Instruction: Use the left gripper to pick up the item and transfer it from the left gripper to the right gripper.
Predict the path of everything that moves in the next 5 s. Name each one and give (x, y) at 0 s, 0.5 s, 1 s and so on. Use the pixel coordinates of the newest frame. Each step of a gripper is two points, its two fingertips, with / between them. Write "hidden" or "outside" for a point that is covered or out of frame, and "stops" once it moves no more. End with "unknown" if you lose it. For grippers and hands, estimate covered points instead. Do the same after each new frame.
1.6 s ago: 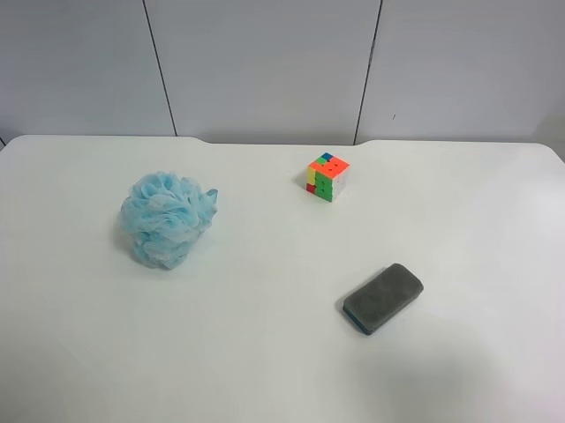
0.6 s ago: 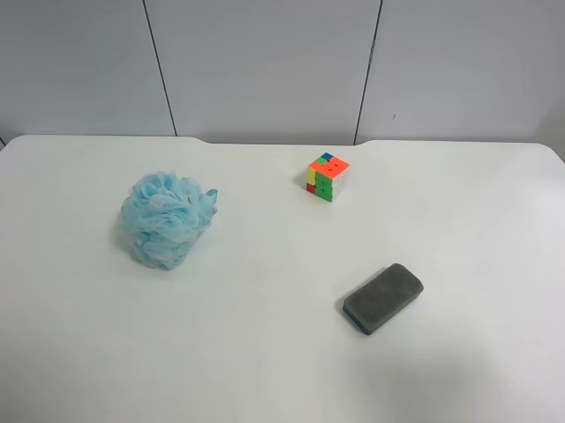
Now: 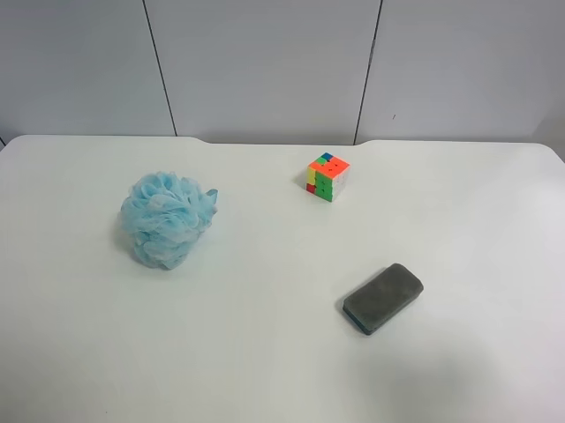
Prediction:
light blue bath pouf: (166, 219) (166, 219) (166, 219) (166, 219) (168, 219) (169, 204) (178, 169) (182, 162) (178, 173) (179, 173) (185, 173)
left gripper: outside outside outside (179, 211)/(149, 201) (176, 214)/(166, 213) (168, 188)/(161, 188) (170, 147)/(162, 151) (168, 133)/(161, 140) (166, 142)/(158, 148) (166, 142)/(158, 148) (171, 141)/(163, 148)
right gripper: outside outside outside outside outside outside outside outside outside (546, 210)/(561, 132) (415, 202)/(453, 124)

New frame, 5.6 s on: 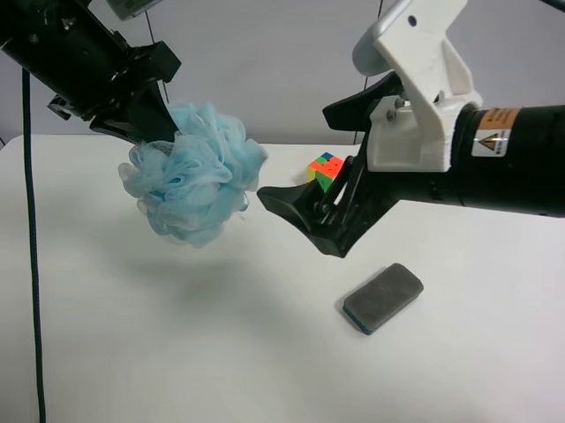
light blue bath pouf: (193, 173) (213, 162) (214, 160) (210, 160) (209, 161) (207, 161) (208, 164) (210, 171) (211, 178) (213, 195) (252, 168)
left gripper: (177, 140)/(169, 147) (204, 128)/(195, 135) (219, 122)/(201, 132) (234, 115)/(196, 130) (194, 80)/(129, 104) (105, 39)/(45, 68) outside outside outside outside outside
right gripper: (259, 193)/(324, 114) (226, 187)/(273, 124) (230, 177)/(255, 140) (241, 167)/(247, 154) (240, 165)/(245, 155) (240, 165)/(245, 155) (241, 167)/(246, 158) (243, 174)/(248, 164) (245, 180)/(250, 170) (244, 194)/(250, 184) (276, 169)/(277, 158)

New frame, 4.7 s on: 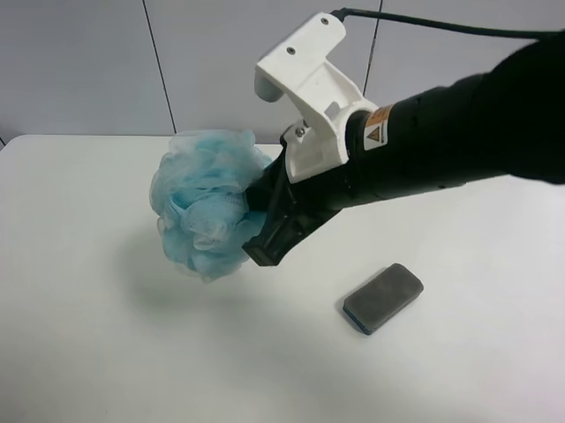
light blue bath pouf: (213, 202) (285, 144) (414, 141) (434, 172) (433, 207) (426, 201) (419, 194) (412, 189) stops
right gripper: (244, 200)/(249, 190) (303, 146)/(302, 135) (432, 136)/(430, 127) (447, 168)/(445, 160) (443, 201)/(442, 194) (466, 174)/(484, 163) (490, 146)/(525, 131) (512, 119)/(563, 101) outside outside outside

